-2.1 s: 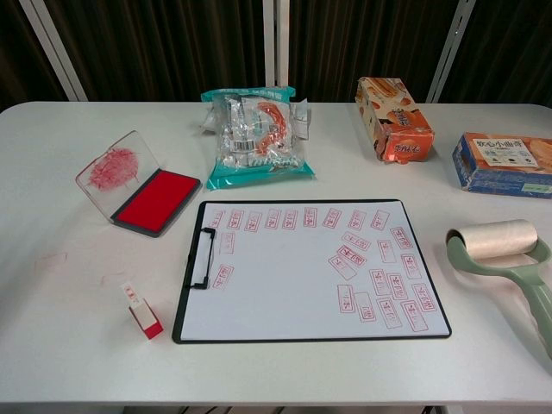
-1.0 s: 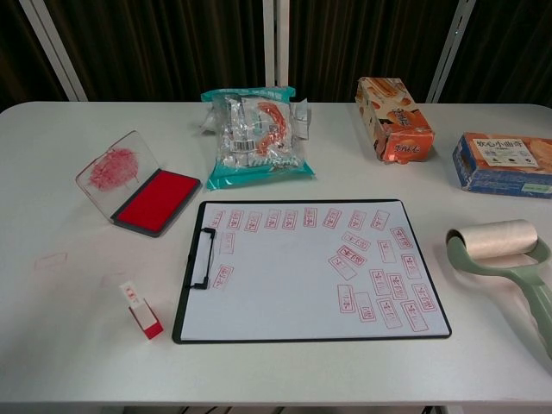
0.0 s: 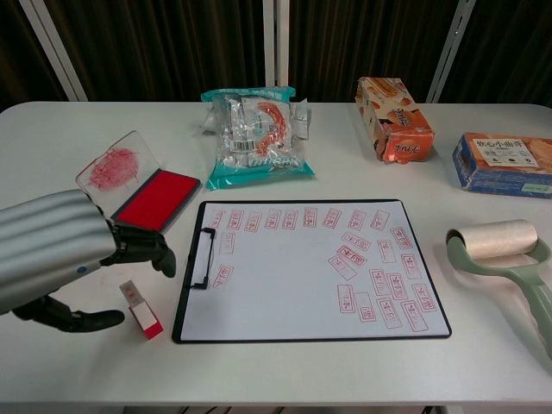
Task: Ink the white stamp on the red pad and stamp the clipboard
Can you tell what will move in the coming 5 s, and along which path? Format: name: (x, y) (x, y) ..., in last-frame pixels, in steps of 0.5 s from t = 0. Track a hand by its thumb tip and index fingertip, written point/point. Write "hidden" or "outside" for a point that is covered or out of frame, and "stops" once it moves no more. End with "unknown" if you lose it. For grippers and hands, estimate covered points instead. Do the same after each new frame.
white stamp with red base: (142, 312) (142, 312) (144, 310) (145, 299) (163, 252) (179, 198) (167, 189) (160, 187) (156, 185) stops
left robot hand: (122, 317)/(171, 275) (132, 314)/(168, 290) (134, 311)/(159, 297) (137, 304)/(152, 290) (155, 253)/(167, 240) (177, 198)/(187, 186) (167, 187)/(175, 177) (160, 185)/(167, 176) (156, 183)/(163, 174) (154, 184)/(162, 174) (156, 190)/(163, 179)

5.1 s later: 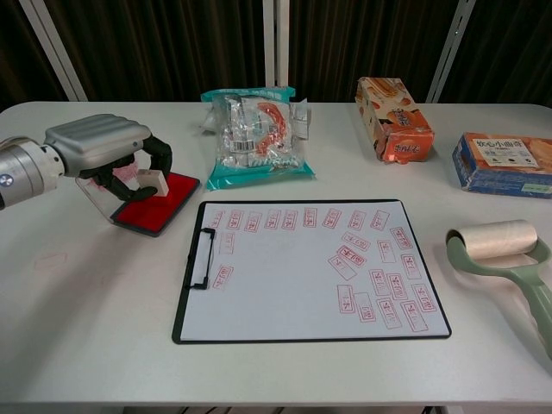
white stamp with red base: (153, 187) (156, 175) (190, 186) (238, 225) (270, 220) (300, 218) (310, 214) (306, 219) (306, 221) (305, 221) (305, 216)
left robot hand: (156, 191)/(163, 179) (159, 177)/(165, 167) (191, 186)/(198, 174) (240, 228)/(249, 214) (273, 221)/(280, 206) (306, 220)/(312, 205) (317, 216)/(321, 202) (313, 221)/(317, 206) (312, 224)/(317, 208) (311, 225)/(316, 209) (311, 221)/(316, 203)

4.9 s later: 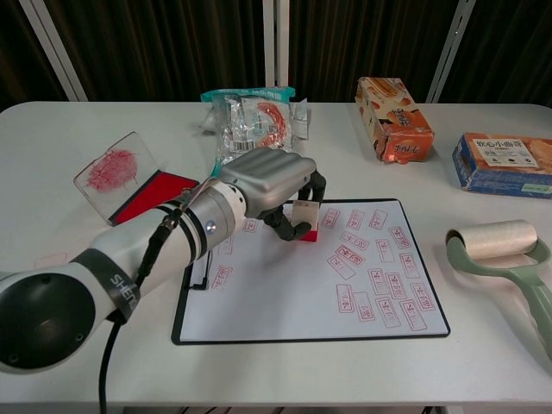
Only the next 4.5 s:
white stamp with red base: (304, 221) (309, 196) (237, 176) (117, 211) (57, 233) (52, 247) stops
left robot hand: (310, 226)/(315, 209) (315, 199)/(320, 181) (242, 179)/(247, 160) (119, 216)/(126, 197) (58, 237)/(65, 220) (53, 251)/(59, 234) (55, 253)/(61, 236) (54, 255)/(66, 237) (51, 256)/(73, 224) outside

